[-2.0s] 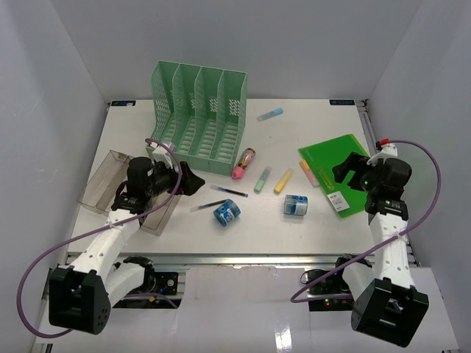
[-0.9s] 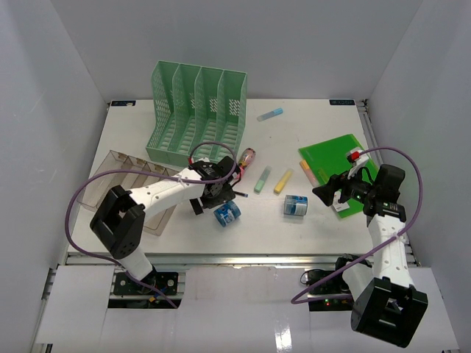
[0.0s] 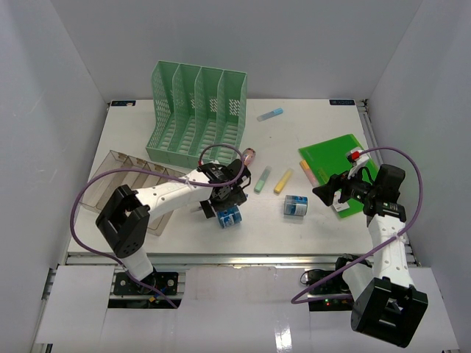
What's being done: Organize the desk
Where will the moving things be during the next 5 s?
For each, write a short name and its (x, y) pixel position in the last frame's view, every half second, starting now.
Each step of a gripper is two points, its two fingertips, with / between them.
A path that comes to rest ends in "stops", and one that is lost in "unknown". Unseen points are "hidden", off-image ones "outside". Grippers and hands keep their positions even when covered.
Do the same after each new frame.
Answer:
blue round jar: (229, 216) (228, 215) hidden hidden (103, 162) (111, 165) (114, 167) hidden (114, 167) stops
robot's left gripper: (214, 214)/(237, 204) (218, 217)/(237, 211) (205, 208)/(225, 203) (133, 167)/(151, 154) (91, 171)/(103, 155) (102, 171)/(113, 155) (111, 169)/(125, 150) (154, 161)/(167, 149) (236, 193)/(251, 195) (287, 191)/(309, 198) (287, 191)/(311, 199)
robot's right gripper: (313, 189)/(330, 179) (313, 189)/(330, 179) (313, 189)/(330, 179) (313, 189)/(330, 179) (312, 192)/(327, 182) (312, 193)/(327, 183) (312, 193)/(328, 184) (303, 185)/(323, 177) (310, 179)/(331, 169) (326, 183)/(345, 178) (328, 180)/(348, 175)

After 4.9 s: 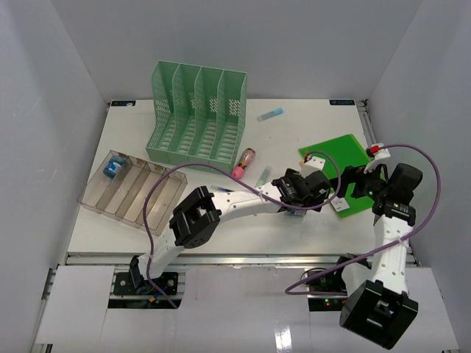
blue round jar: (296, 205) (294, 205) (291, 206) (291, 206) hidden (184, 166) hidden (104, 180) (103, 183) stops
robot's left gripper: (291, 191)/(315, 200) (283, 191)/(306, 200) (281, 195)/(304, 202) (283, 197)/(302, 203) (244, 190)/(264, 193) (149, 163)/(170, 154) (83, 171)/(99, 157) (89, 180)/(103, 166) (94, 181)/(110, 163) (183, 160)/(201, 158) (212, 188)/(224, 200)
robot's right gripper: (329, 180)/(349, 175) (327, 180)/(347, 175) (327, 181)/(346, 175) (327, 181)/(346, 175) (327, 181)/(346, 175) (327, 181)/(346, 175) (326, 181)/(345, 177) (326, 182)/(345, 177) (327, 181)/(345, 177) (312, 202)/(325, 183) (308, 211)/(319, 186)

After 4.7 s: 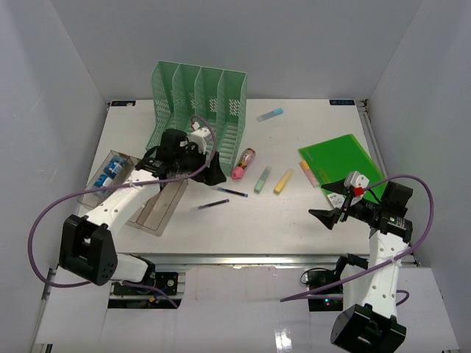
robot's left gripper: (210, 171)/(225, 178) (208, 196)/(219, 208) (208, 200)/(216, 210) (213, 201)/(216, 205) (208, 205)/(209, 206) (158, 163)/(160, 164) (136, 158)/(138, 159) (124, 163)/(140, 170) (131, 148)/(157, 151) (157, 170)/(178, 172) (159, 178)/(178, 175)
robot's right gripper: (309, 208)/(321, 186) (308, 211)/(319, 186) (308, 210)/(319, 186) (308, 210)/(319, 186) (308, 210)/(319, 186) (308, 210)/(319, 187) (307, 211)/(318, 187) (303, 215)/(312, 190) (258, 219)/(259, 195) (229, 203)/(235, 182) (229, 201)/(233, 189)

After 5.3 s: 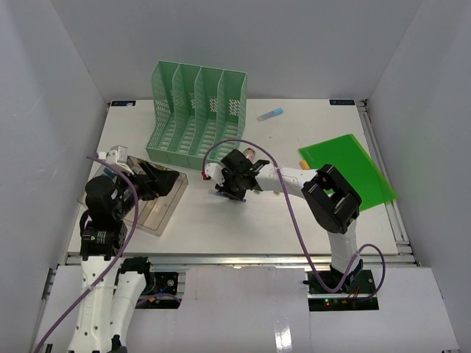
blue pen with clear cap: (227, 196) hidden hidden hidden hidden hidden hidden hidden (115, 197) stops
robot's left gripper: (159, 175)/(177, 171) (158, 156)/(175, 156) (148, 146)/(167, 152) (146, 152)/(166, 160) (148, 156)/(167, 163) (150, 158)/(169, 165) (176, 163)/(179, 165) (234, 177)/(239, 178) (260, 155)/(277, 161) (246, 149)/(260, 159) (241, 157)/(252, 165)
robot's right gripper: (230, 198)/(231, 196) (227, 189)/(227, 188) (169, 156)/(169, 155) (134, 176)/(133, 176) (125, 184)/(123, 183) (130, 187)/(118, 179) (195, 179)/(184, 157) (275, 178)/(284, 157) (312, 178)/(324, 168) stops

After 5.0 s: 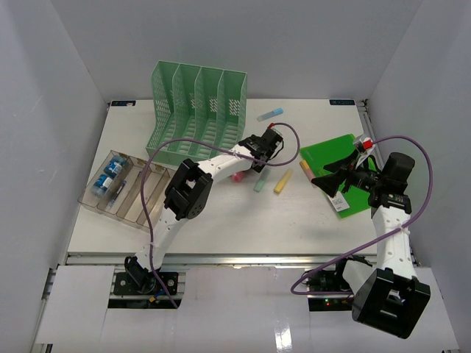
clear tube with pink cap: (244, 166) (231, 172) (224, 174) hidden hidden (149, 193) hidden (145, 189) stops
robot's left gripper: (241, 157)/(252, 165) (243, 169)/(255, 175) (166, 159)/(181, 162) (143, 168)/(158, 171) (138, 167)/(160, 175) (159, 157)/(182, 160) (217, 175)/(233, 181) (218, 185)/(235, 190) (218, 189)/(234, 193) (218, 195)/(233, 198) (219, 194)/(233, 197)
robot's right gripper: (312, 178)/(324, 166) (312, 178)/(324, 166) (312, 179)/(324, 165) (312, 179)/(323, 166) (311, 181)/(321, 167) (308, 179)/(324, 170) (304, 177)/(317, 173) (304, 176)/(314, 172) (304, 174)/(312, 170) (305, 171)/(308, 170) (304, 175)/(310, 172)

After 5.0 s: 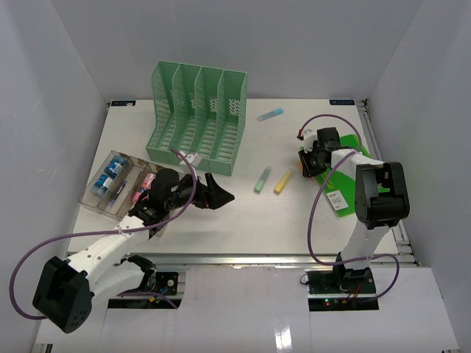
orange highlighter: (306, 171) (291, 172) (288, 180) (288, 182) (283, 184) (245, 191) (165, 194) (162, 203) (163, 203) hidden hidden
robot's left gripper: (219, 194)/(234, 197) (237, 198)/(248, 196) (271, 170)/(281, 167) (279, 168)/(288, 165) (281, 170)/(285, 168) (240, 176)/(246, 177) (156, 183)/(163, 183) (151, 186)/(168, 190) (163, 178)/(188, 181) (190, 193)/(208, 195) (193, 193)/(210, 195)
robot's right gripper: (304, 175)/(310, 173) (291, 176)/(294, 173) (282, 180)/(284, 178) (282, 180)/(284, 177) (280, 184)/(287, 174) (284, 190)/(289, 174) (286, 189)/(292, 173) (286, 189)/(293, 174) (281, 182)/(295, 169) (269, 111)/(287, 106) (274, 95)/(292, 101)

